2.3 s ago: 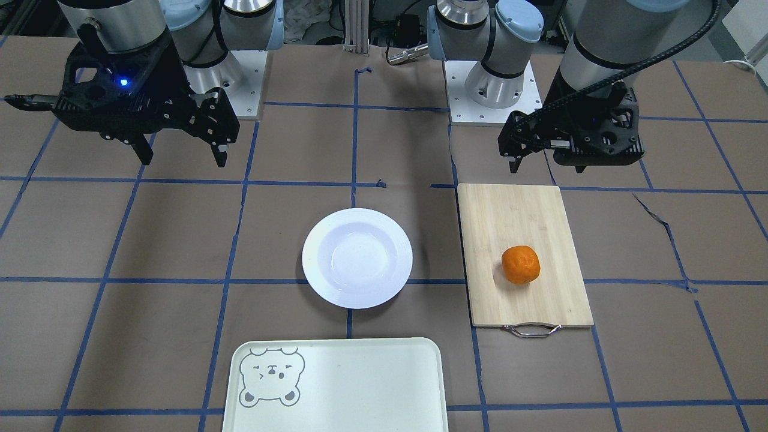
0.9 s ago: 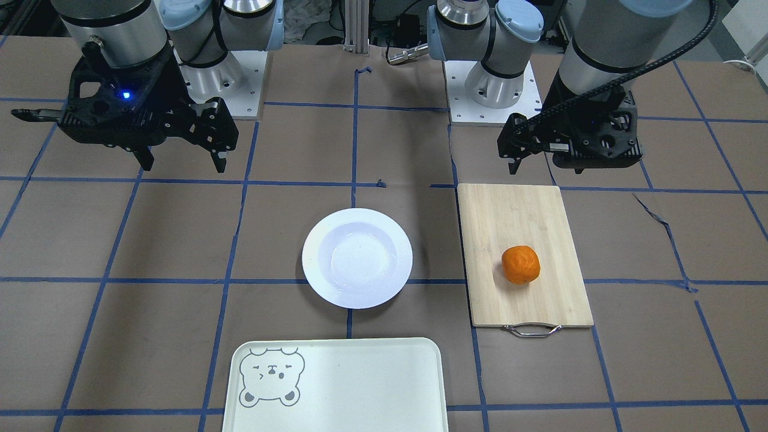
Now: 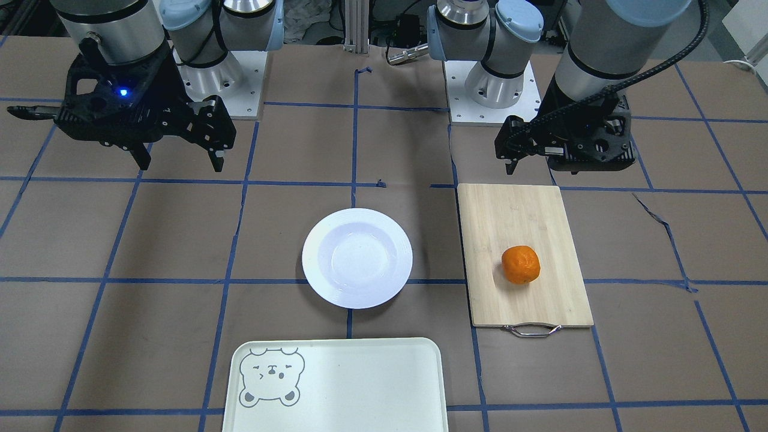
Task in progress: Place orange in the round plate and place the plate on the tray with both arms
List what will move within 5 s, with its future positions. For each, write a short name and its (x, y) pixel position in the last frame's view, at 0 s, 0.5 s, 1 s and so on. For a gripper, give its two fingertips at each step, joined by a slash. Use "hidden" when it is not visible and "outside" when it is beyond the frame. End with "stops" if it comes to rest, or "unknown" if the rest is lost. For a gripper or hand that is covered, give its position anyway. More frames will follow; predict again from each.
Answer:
orange: (521, 264) (521, 264) (521, 264) (522, 265) (523, 267) (520, 268) (489, 274) (458, 280) (424, 280) (383, 265) (354, 258)
robot's left gripper: (570, 168)/(512, 169) (570, 169)/(513, 170) (575, 184)/(522, 187) (568, 231)/(522, 234) (555, 253)/(512, 255) (547, 264)/(506, 266) (543, 273)/(511, 274) (514, 286)/(480, 293) (426, 272)/(394, 281) (385, 256)/(353, 262) (381, 254)/(338, 259)
robot's right gripper: (217, 168)/(150, 166) (215, 173)/(147, 172) (216, 175)/(148, 174) (221, 178)/(156, 176) (226, 177)/(162, 175) (224, 180)/(160, 178) (221, 182)/(157, 180) (203, 192)/(138, 188) (200, 196)/(137, 192) (203, 196)/(140, 193) (215, 203)/(156, 199)

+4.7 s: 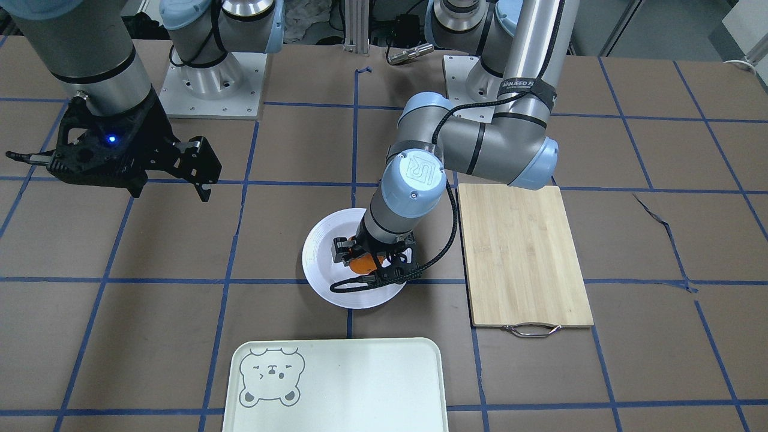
orange: (366, 259) (348, 258) (350, 261) (352, 264) (353, 265) (352, 264) (354, 266) (362, 273) (371, 280) (373, 282) (368, 286)
white round plate: (356, 258) (356, 258) (356, 258) (356, 258) (356, 258) (356, 258) (357, 259) (359, 262) (361, 265) (359, 268) (350, 273)
robot's left gripper: (381, 254)/(347, 260) (387, 255)/(343, 258) (452, 262)/(405, 265) (517, 248)/(468, 248) (549, 212)/(498, 215) (568, 170)/(516, 175) (554, 167)/(502, 167) (553, 160)/(500, 157) stops
robot's right gripper: (207, 197)/(146, 193) (219, 207)/(161, 204) (253, 229)/(202, 229) (306, 260)/(264, 260) (321, 256)/(283, 256) (332, 256)/(295, 255) (334, 256)/(302, 254) (329, 258)/(309, 256) (333, 263)/(328, 263) (333, 264)/(333, 264) (325, 266)/(325, 266)

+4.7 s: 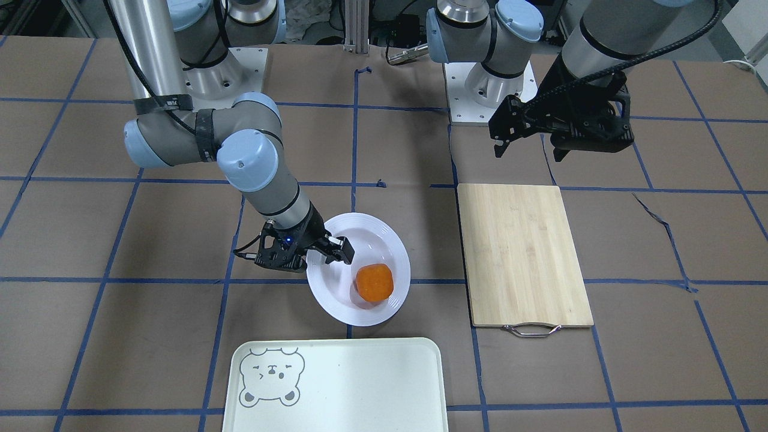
orange: (374, 283) (364, 287) (360, 290) (357, 292) (355, 293) (354, 290) (354, 289) (355, 288) (357, 291) (363, 302) (369, 313)
white round plate: (358, 269) (345, 276) (341, 279) (338, 282) (335, 282) (333, 280) (332, 279) (332, 280) (333, 284) (337, 295) (341, 307)
robot's right gripper: (331, 265)/(331, 265) (321, 267)/(321, 267) (324, 268)/(324, 268) (326, 270)/(326, 270) (320, 269)/(320, 269) (316, 265)/(316, 265) (308, 262)/(307, 262) (307, 264)/(298, 263) (302, 262)/(299, 262) (302, 258)/(299, 258) (310, 259)/(306, 259)

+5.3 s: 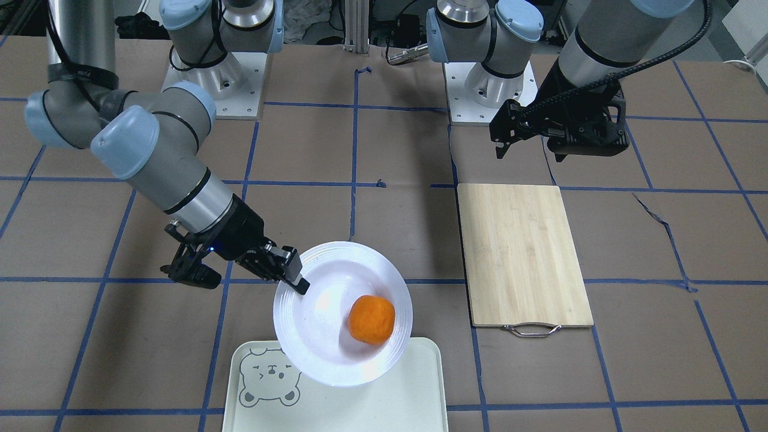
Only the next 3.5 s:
orange: (372, 319) (359, 353) (347, 386) (328, 403) (300, 395) (284, 391) stops
white round plate: (343, 313) (332, 342) (321, 370) (313, 386) stops
robot's right gripper: (305, 290)/(302, 289) (289, 376)/(286, 375) (280, 377)/(277, 375) (281, 377)/(266, 369) (240, 357)/(197, 346) (192, 252)/(131, 248) (201, 163)/(139, 160) (207, 151)/(145, 148)

